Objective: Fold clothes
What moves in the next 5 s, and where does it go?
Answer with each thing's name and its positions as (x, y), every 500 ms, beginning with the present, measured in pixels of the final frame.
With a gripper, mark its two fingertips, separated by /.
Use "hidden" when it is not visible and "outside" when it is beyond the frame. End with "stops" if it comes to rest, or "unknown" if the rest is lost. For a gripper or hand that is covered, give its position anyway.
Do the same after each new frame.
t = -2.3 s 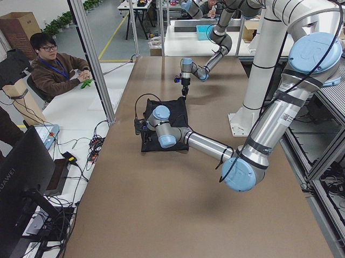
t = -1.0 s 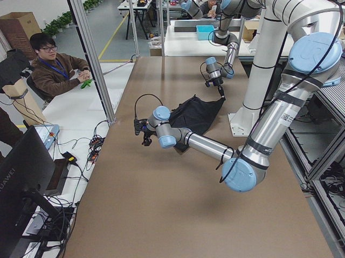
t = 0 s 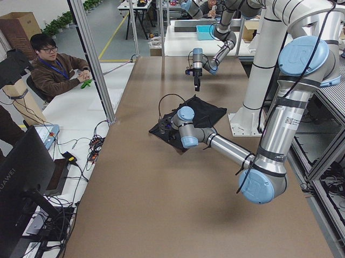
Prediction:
black garment: (188, 122) (188, 122) (188, 122) (188, 122) (188, 121) (186, 121) (184, 120) (181, 119) (176, 121) (172, 123) (170, 124)
left gripper: (170, 141)/(168, 140) (179, 147)/(175, 145) (187, 154)/(183, 151) (189, 154)/(186, 152) (189, 152)/(186, 151) (183, 149)/(181, 148) (172, 144)/(171, 143) (161, 139)/(160, 138) (148, 136)/(147, 135) (139, 133)/(138, 132) (137, 131)/(135, 130)
right gripper: (196, 91)/(199, 91) (193, 90)/(196, 90) (190, 89)/(193, 89) stops

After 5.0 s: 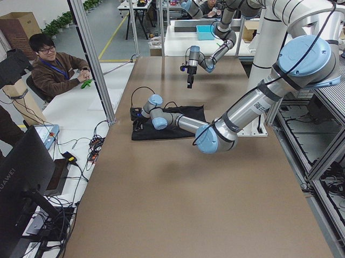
left gripper: (137, 131)/(135, 130) (134, 131)/(132, 130) (136, 132)/(134, 131) (139, 134)/(138, 132) (142, 135)/(140, 133) stops
right gripper: (188, 88)/(191, 88) (183, 89)/(185, 90) (177, 95)/(179, 95) (171, 101)/(173, 102) (167, 106)/(169, 107) (166, 107)/(168, 108) (165, 108)/(166, 109) (162, 107)/(164, 108) (156, 103)/(158, 103) (156, 101)/(157, 103) (159, 105)/(160, 106)

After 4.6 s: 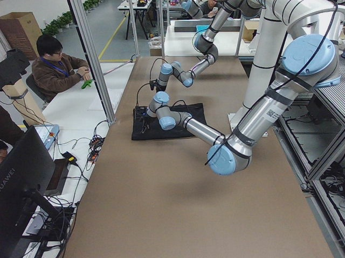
right gripper: (156, 102)/(158, 103) (160, 106)/(161, 107) (160, 107)/(161, 108) (159, 108)/(161, 109) (159, 108)/(160, 109) (158, 109)/(160, 109) (158, 107)/(159, 108) (157, 105)/(158, 106) (156, 103)/(157, 104) (158, 102)/(160, 103) (161, 101)/(163, 102)

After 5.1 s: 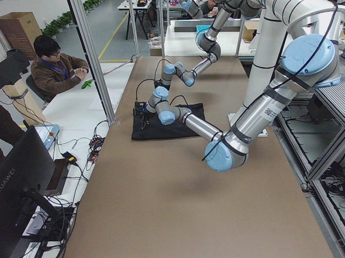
left gripper: (142, 130)/(141, 128) (142, 129)/(141, 128) (142, 129)/(141, 128) (142, 129)/(141, 128) (142, 129)/(141, 128) (141, 129)/(140, 128) (137, 132)/(135, 131) (133, 135)/(131, 133) stops
right gripper: (162, 101)/(163, 102) (166, 103)/(168, 104) (170, 106)/(172, 106) (170, 104)/(172, 105) (170, 102)/(172, 103) (169, 101)/(171, 102) (162, 104)/(164, 105) (156, 107)/(158, 108) (152, 107)/(154, 108) (151, 105)/(152, 106) (149, 103)/(150, 104)

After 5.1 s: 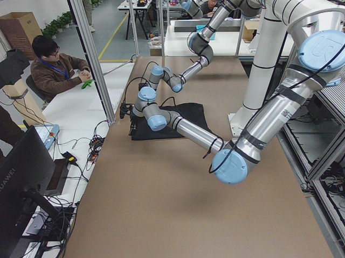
left gripper: (131, 136)/(129, 134) (131, 136)/(129, 134) (131, 136)/(129, 134) (131, 136)/(129, 134) (131, 136)/(129, 134) (132, 137)/(130, 135) (142, 136)/(140, 134) (158, 133)/(155, 132) (165, 133)/(162, 131) stops
right gripper: (148, 103)/(150, 104) (149, 104)/(150, 105) (149, 106)/(151, 107) (149, 107)/(151, 107) (150, 105)/(151, 106) (153, 102)/(155, 103) (164, 101)/(166, 101) (179, 102)/(181, 102) (190, 103)/(193, 103) (195, 105)/(198, 106) (193, 107)/(196, 108)

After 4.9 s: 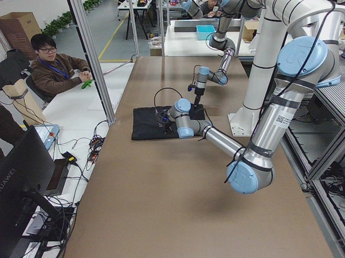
left gripper: (167, 134)/(164, 132) (167, 134)/(165, 132) (168, 134)/(165, 132) (168, 134)/(165, 133) (175, 135)/(172, 133) (192, 135)/(189, 133) (210, 136)/(207, 134) (216, 139)/(212, 137) (217, 140)/(212, 138) (215, 139)/(211, 137) (214, 136)/(211, 134)

